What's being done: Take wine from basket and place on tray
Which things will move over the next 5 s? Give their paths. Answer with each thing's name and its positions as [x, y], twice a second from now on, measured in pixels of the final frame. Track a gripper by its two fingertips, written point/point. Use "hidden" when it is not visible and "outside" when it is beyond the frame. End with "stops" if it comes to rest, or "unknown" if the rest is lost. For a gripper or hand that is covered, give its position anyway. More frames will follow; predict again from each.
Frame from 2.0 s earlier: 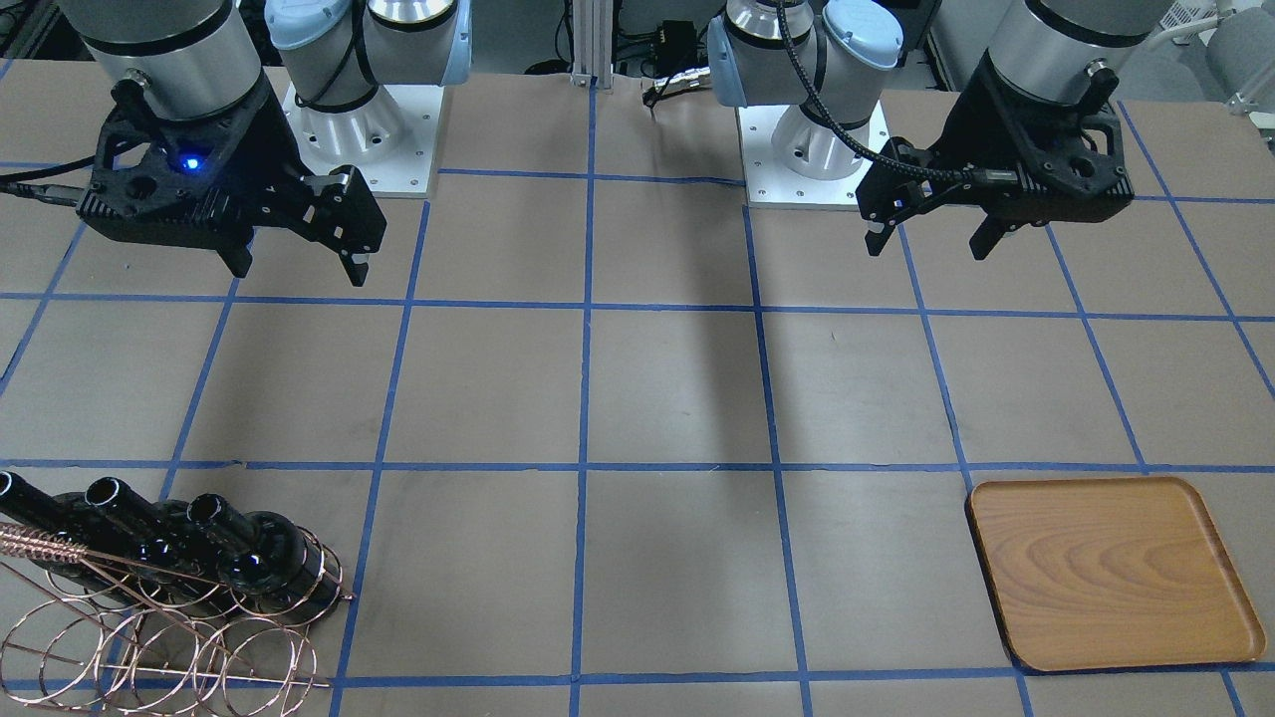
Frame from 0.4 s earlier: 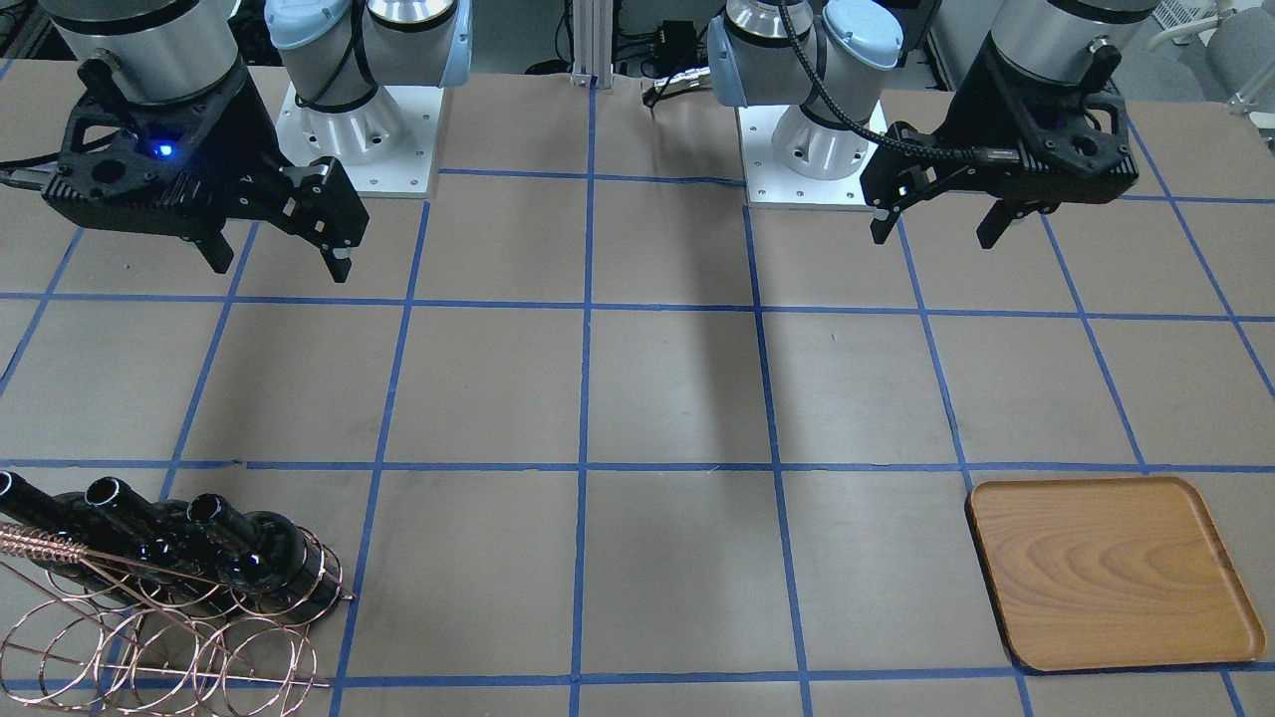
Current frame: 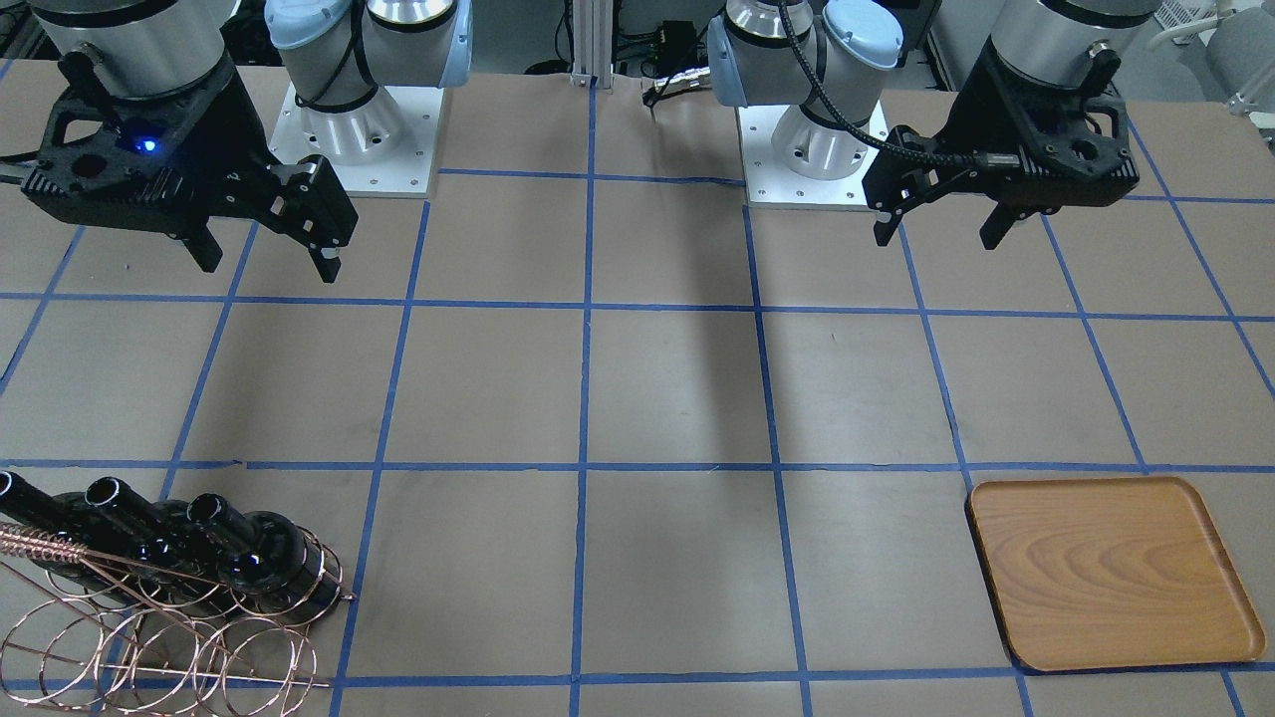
robot's right gripper: [333, 275]/[225, 265] [320, 275]/[210, 264] [156, 319]/[45, 319] [122, 424]/[14, 423] [122, 456]/[20, 452] [136, 481]/[35, 478] [158, 504]/[59, 503] [149, 505]/[85, 505] [145, 495]/[107, 495] [141, 488]/[103, 488] [121, 475]/[81, 476]

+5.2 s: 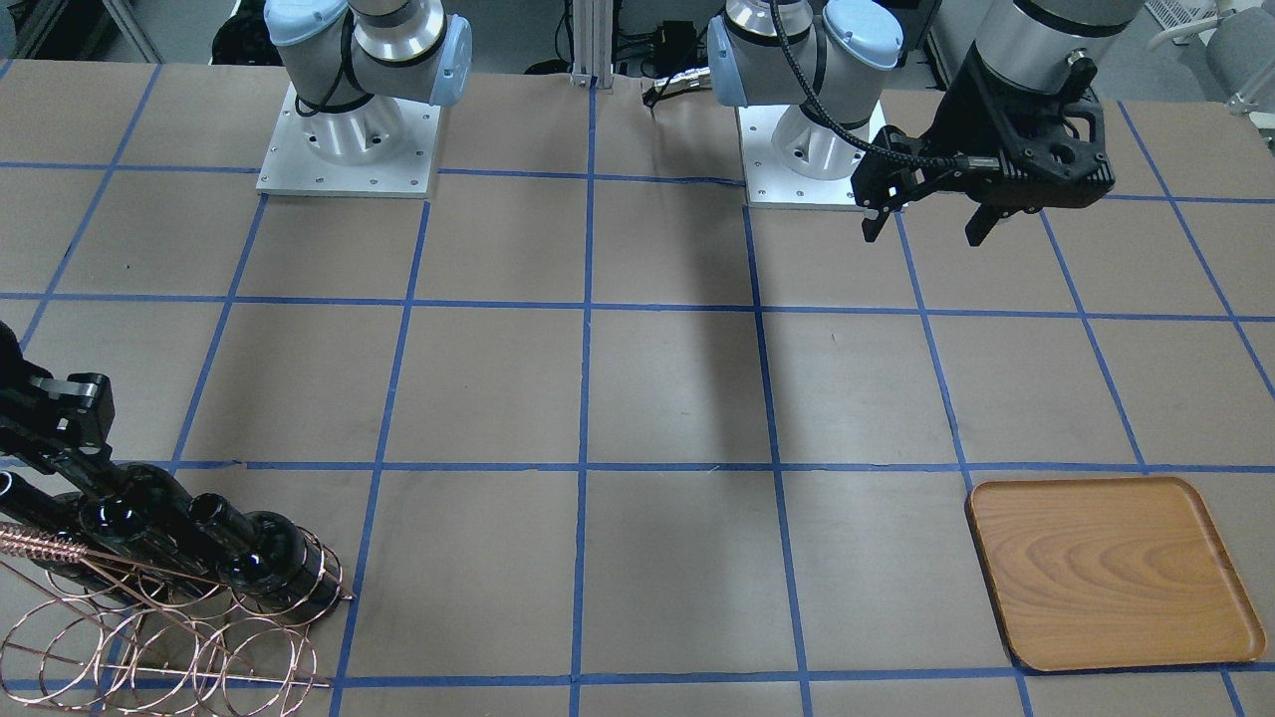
dark wine bottle: [155, 522] [161, 441] [213, 382] [367, 373] [522, 365] [570, 352] [586, 339] [603, 325] stops
robot's left gripper: [966, 239]/[871, 235] [969, 236]/[873, 231] [973, 234]/[876, 229] [988, 232]/[889, 222] [1007, 230]/[909, 220] [1009, 227]/[910, 217] [1008, 227]/[910, 218] [1007, 227]/[909, 218] stops
robot's right gripper: [105, 458]/[63, 459] [90, 382]/[44, 384] [155, 296]/[111, 300] [360, 292]/[320, 293] [538, 300]/[504, 299] [600, 284]/[568, 282] [614, 273]/[584, 271] [615, 269]/[586, 267] [618, 265]/[590, 262] [622, 264]/[586, 261] [647, 260]/[562, 252]

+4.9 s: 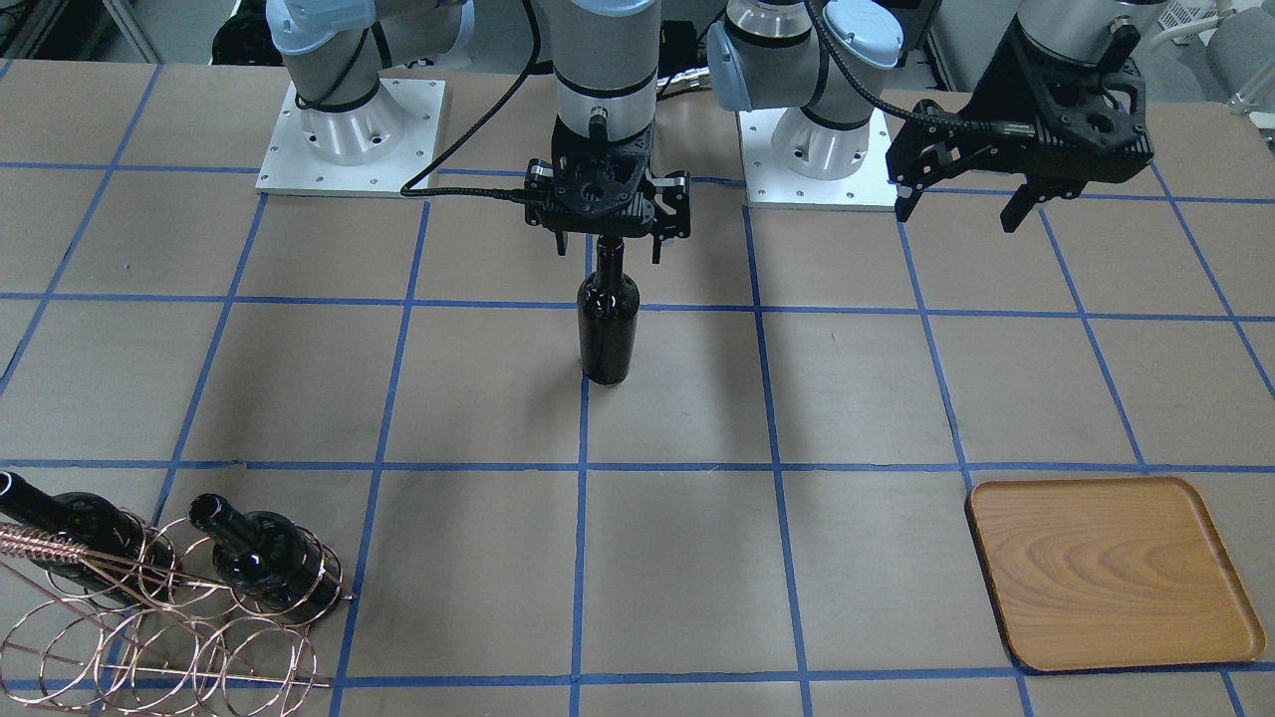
dark wine bottle: [608, 321] [608, 321] [608, 321] [608, 321] [608, 321] [608, 321] [608, 321] [608, 321] [613, 320] [621, 319] [650, 324]
robot's left gripper: [1000, 225]/[903, 216] [944, 223]/[852, 225] [781, 227]/[690, 229] [669, 241]/[583, 242] [646, 278]/[567, 278] [647, 269]/[570, 268] [646, 266]/[579, 266] [643, 267]/[580, 266] [630, 267]/[589, 267] [623, 263]/[595, 263] [662, 259]/[632, 258]
robot's right gripper: [647, 260]/[565, 252] [562, 292]/[463, 284] [371, 340]/[263, 326] [293, 336]/[182, 325] [297, 303]/[186, 293] [302, 280]/[193, 270] stops

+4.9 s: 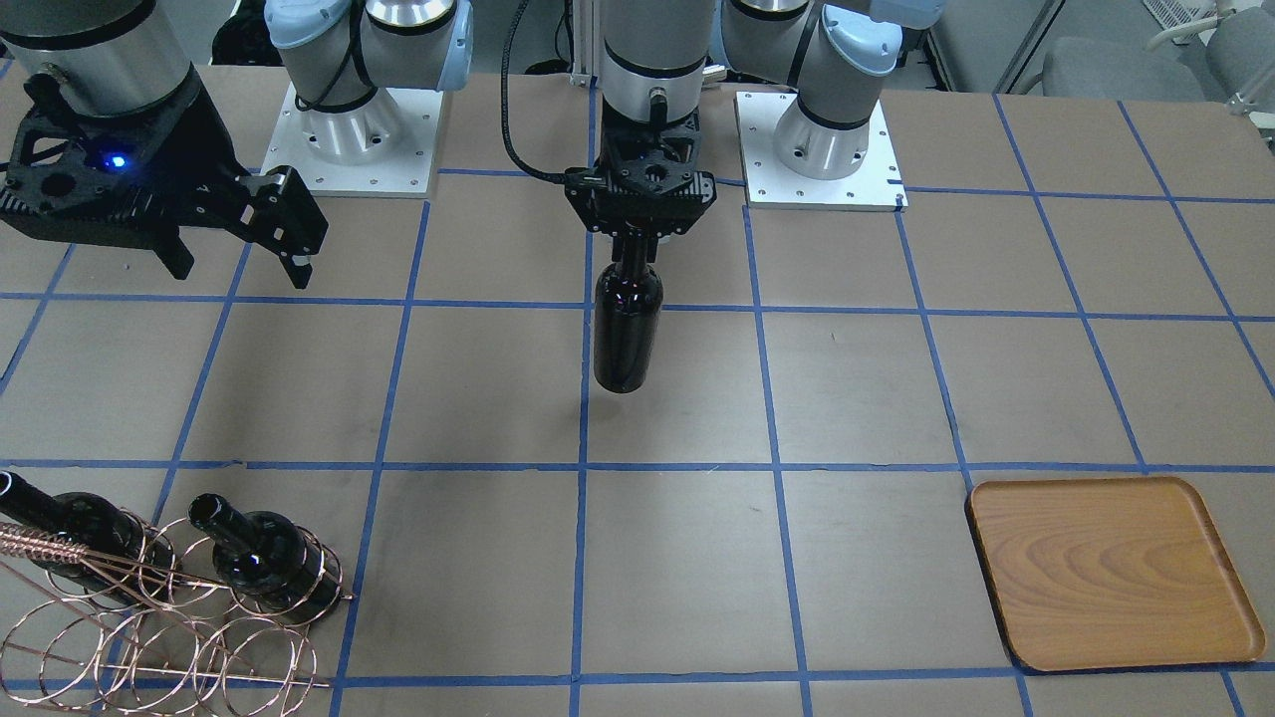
dark wine bottle: [628, 319] [813, 359] [999, 399] [1112, 446] [1138, 501] [1139, 520] [1133, 528] stops
robot's left gripper: [650, 257]/[621, 256] [827, 300]/[796, 301] [1085, 328]/[1054, 330] [1210, 413]/[1179, 415] [1219, 467]/[1190, 469] [1215, 481]/[1186, 483] [1209, 483]/[1181, 485] [1210, 482]/[1177, 484] [1259, 461]/[1175, 467] [1209, 402]/[1113, 409] [983, 340]/[887, 350]
robot's right gripper: [305, 281]/[197, 271] [303, 280]/[195, 271] [300, 284]/[191, 274] [298, 286]/[188, 276] [299, 285]/[189, 275] [300, 283]/[191, 273] [351, 254]/[243, 253] stops

